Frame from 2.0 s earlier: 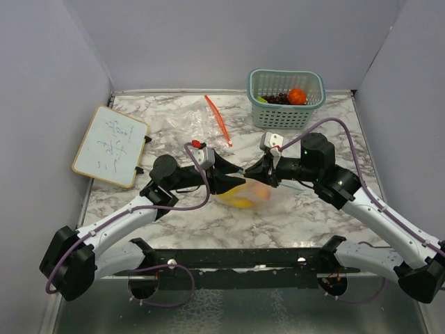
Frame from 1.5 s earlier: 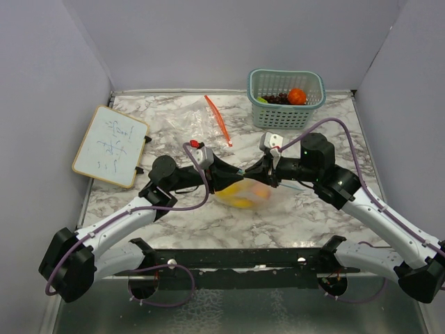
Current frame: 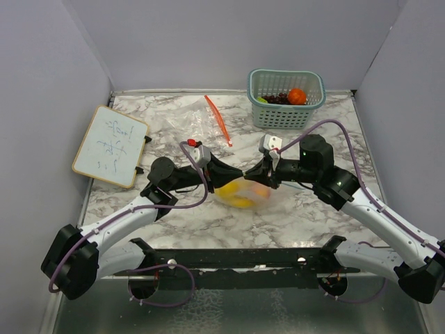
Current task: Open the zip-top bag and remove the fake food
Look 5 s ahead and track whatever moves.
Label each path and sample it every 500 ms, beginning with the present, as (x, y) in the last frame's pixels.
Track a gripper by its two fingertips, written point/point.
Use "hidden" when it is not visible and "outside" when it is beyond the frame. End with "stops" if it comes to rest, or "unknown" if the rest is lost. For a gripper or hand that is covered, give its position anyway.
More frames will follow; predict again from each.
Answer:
clear zip-top bag with blue zipper: (249, 192) (248, 191) (246, 188) (246, 189) (249, 193) (249, 193) (249, 193) (248, 192) (233, 177) (233, 175) (241, 185)
fake peach: (261, 191) (260, 192) (258, 194) (257, 197) (260, 199) (260, 199) (261, 199) (261, 199) (243, 189) (242, 189) (248, 194)
fake banana: (236, 201) (236, 201) (234, 199) (233, 199) (235, 200) (235, 200) (235, 200) (236, 203) (223, 195) stops
fake lemon: (228, 188) (227, 187) (225, 183) (224, 182) (227, 184) (227, 184) (228, 184) (227, 187) (214, 172) (215, 171) (219, 178)
pale yellow round fake fruit: (244, 190) (244, 189) (242, 187) (242, 187) (245, 189) (245, 189) (245, 189) (245, 191) (228, 182) (229, 181) (235, 185)
robot's left gripper: (243, 173)/(243, 174) (239, 171)/(239, 171) (230, 162)/(230, 162) (203, 128)/(203, 128) (204, 133)/(214, 142) (226, 152)/(227, 166) (238, 163)/(237, 173) (238, 168)/(238, 168) (218, 140)/(218, 140) (221, 137)/(221, 137) (234, 159)/(234, 159)
robot's right gripper: (245, 175)/(245, 174) (244, 175)/(244, 174) (246, 172)/(246, 171) (255, 180)/(256, 179) (258, 184)/(259, 182) (258, 184)/(259, 182) (258, 183)/(259, 182) (258, 182)/(259, 181) (263, 181)/(264, 180) (267, 183)/(268, 181) (260, 177)/(266, 170)

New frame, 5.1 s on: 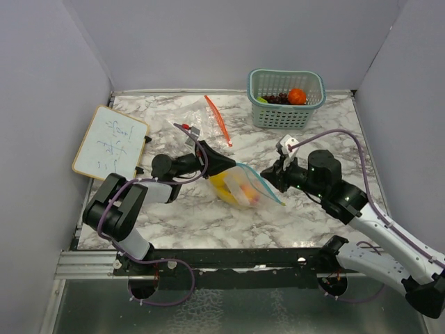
fake peach: (250, 195) (249, 194) (250, 193) (250, 191) (250, 187) (251, 185) (253, 183) (253, 185) (255, 189) (253, 189) (258, 182)
fake banana: (225, 193) (225, 193) (225, 193) (226, 194) (227, 196) (228, 197) (229, 197) (229, 197) (227, 200) (224, 203) (239, 206)
fake lemon: (220, 180) (220, 180) (220, 180) (219, 181) (218, 184) (217, 185) (217, 185) (218, 185) (219, 187) (214, 188) (224, 188)
pale yellow round fake fruit: (236, 186) (236, 186) (236, 186) (236, 187) (235, 187) (235, 188) (235, 188) (235, 188) (236, 190) (234, 192) (241, 195)
robot's left gripper: (235, 161)/(235, 161) (235, 163)/(235, 163) (236, 164)/(236, 164) (239, 167)/(239, 167) (240, 168)/(240, 168) (242, 170)/(242, 170) (242, 169)/(242, 169) (241, 168)/(241, 168) (244, 171)/(244, 171) (243, 168)/(243, 168) (240, 163)/(241, 166)
robot's right gripper: (260, 173)/(262, 172) (251, 173)/(252, 172) (250, 181)/(251, 180) (249, 184)/(250, 183) (250, 183)/(253, 182) (243, 181)/(258, 173) (245, 181)/(261, 175) (242, 183)/(261, 178) (246, 192)/(261, 189) (246, 190)/(259, 187) (253, 178)/(267, 176)

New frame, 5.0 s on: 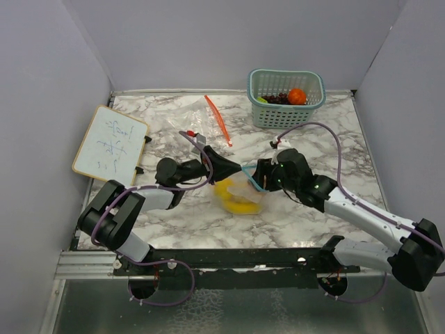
clear zip-top bag with blue zipper: (243, 190) (250, 183) (256, 175) (253, 176) (253, 174) (253, 168) (250, 172) (250, 171) (254, 174) (258, 183) (259, 187)
fake peach: (257, 182) (264, 176) (265, 164) (262, 165) (261, 167) (261, 162) (257, 163) (260, 162) (263, 166) stops
fake banana: (238, 206) (249, 201) (258, 192) (256, 194) (257, 189) (257, 183) (253, 190) (253, 191) (255, 194) (261, 204) (262, 209)
fake lemon: (224, 188) (233, 184) (239, 174) (238, 175) (240, 170) (240, 164) (235, 171) (235, 169) (237, 173) (239, 187) (240, 195)
pale yellow round fake fruit: (241, 196) (248, 193) (254, 185) (253, 185) (252, 181) (252, 175) (250, 181) (250, 181) (252, 184) (256, 195) (256, 200)
robot's left gripper: (240, 165)/(241, 166) (236, 157)/(239, 175) (238, 174)/(240, 183) (250, 186)/(252, 192) (252, 185)/(253, 186) (247, 185)/(249, 186) (231, 193)/(241, 198) (222, 186)/(235, 192) (218, 162)/(227, 172) (233, 162)/(235, 178) (244, 181)/(244, 181)
robot's right gripper: (252, 179)/(266, 177) (259, 173)/(273, 171) (259, 161)/(274, 158) (255, 162)/(269, 159) (254, 165)/(267, 162) (253, 160)/(266, 157) (250, 160)/(262, 158) (253, 158)/(266, 156) (258, 165)/(271, 161) (256, 168)/(268, 163) (255, 169)/(267, 164)

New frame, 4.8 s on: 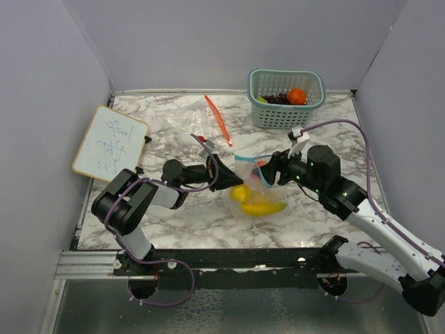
clear zip-top bag with blue zipper: (259, 186) (259, 189) (259, 191) (258, 194) (258, 196) (258, 196) (259, 194) (259, 194) (260, 191) stops
fake peach: (261, 170) (271, 163) (271, 151) (273, 119) (287, 93) (277, 96) stops
fake banana: (264, 208) (259, 211) (256, 213) (255, 215) (254, 216) (254, 216) (254, 215) (254, 214) (256, 211) stops
fake lemon: (240, 193) (239, 197) (238, 200) (236, 202) (235, 204) (235, 204) (236, 203) (238, 202) (239, 197) stops
robot's left gripper: (243, 179)/(243, 180) (243, 183)/(243, 183) (240, 186)/(240, 186) (237, 192)/(237, 192) (236, 194)/(236, 194) (236, 194)/(236, 194) (238, 192)/(238, 192) (239, 190)/(239, 190) (242, 184)/(242, 184) stops
robot's right gripper: (255, 169)/(267, 164) (262, 168)/(275, 164) (273, 142)/(287, 140) (264, 111)/(281, 110) (282, 84)/(297, 85) (279, 86)/(300, 84) (271, 131)/(280, 126) (268, 173)/(269, 172) (269, 175)/(271, 173) (269, 174)/(278, 167) (273, 167)/(283, 160)

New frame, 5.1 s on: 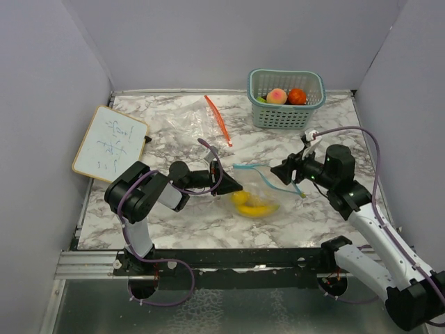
clear zip-top bag with blue zipper: (262, 191) (262, 186) (266, 159) (226, 154) (234, 168) (241, 176) (245, 178) stops
fake banana: (257, 210) (257, 208) (267, 182) (233, 179) (216, 188) (220, 189) (218, 184) stops
fake lemon: (240, 197) (238, 193) (252, 159) (219, 151) (218, 161) (228, 163) (230, 164) stops
pale yellow round fake fruit: (257, 201) (260, 196) (270, 169) (232, 165) (231, 180) (232, 184) hidden hidden hidden hidden hidden
robot's left gripper: (243, 186)/(243, 186) (240, 181)/(241, 186) (214, 154)/(223, 160) (192, 151)/(208, 151) (187, 157)/(205, 154) (227, 163)/(249, 165) (252, 167)/(276, 175) (263, 174)/(263, 174) stops
robot's right gripper: (272, 168)/(282, 161) (270, 165)/(271, 165) (275, 132)/(276, 132) (225, 133)/(226, 133) (254, 162)/(255, 162) (265, 177)/(267, 177) (270, 180)/(271, 180) (271, 180)/(273, 180) (284, 186)/(287, 187) (288, 173)/(291, 174) (268, 172)/(269, 172)

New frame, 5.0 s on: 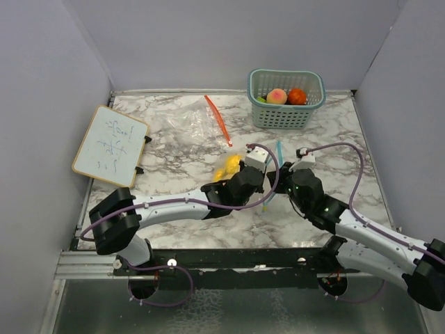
clear zip-top bag with blue zipper: (247, 178) (248, 179) (252, 183) (253, 183) (254, 184) (252, 179) (252, 184) (254, 185) (250, 187) (251, 188) (254, 191)
fake banana: (219, 182) (220, 182) (221, 187) (223, 186) (225, 185) (228, 177) (235, 183) (240, 185) (234, 187) (234, 188) (237, 199)
fake lemon: (234, 164) (235, 164) (239, 165) (242, 165) (244, 166) (245, 163) (256, 172) (261, 174) stops
pale yellow round fake fruit: hidden hidden (234, 188) (236, 187) (238, 186) (239, 181) (244, 192) (247, 195) (243, 195) (243, 195) (248, 200)
robot's left gripper: (263, 171)/(263, 171) (267, 172)/(267, 172) (228, 164)/(247, 168) (201, 170)/(212, 167) (220, 173)/(223, 172) (226, 161)/(226, 161) (231, 167)/(231, 167) (235, 167)/(235, 167) (233, 173)/(233, 173) (234, 176)/(234, 176) (234, 189)/(234, 189)
robot's right gripper: (269, 172)/(269, 172) (255, 178)/(256, 178) (259, 181)/(259, 182) (259, 182)/(260, 182) (259, 184)/(260, 184) (258, 188)/(259, 188) (258, 190)/(259, 190) (257, 192)/(259, 192) (249, 195)/(259, 193) (241, 195)/(252, 193) (243, 192)/(254, 190)

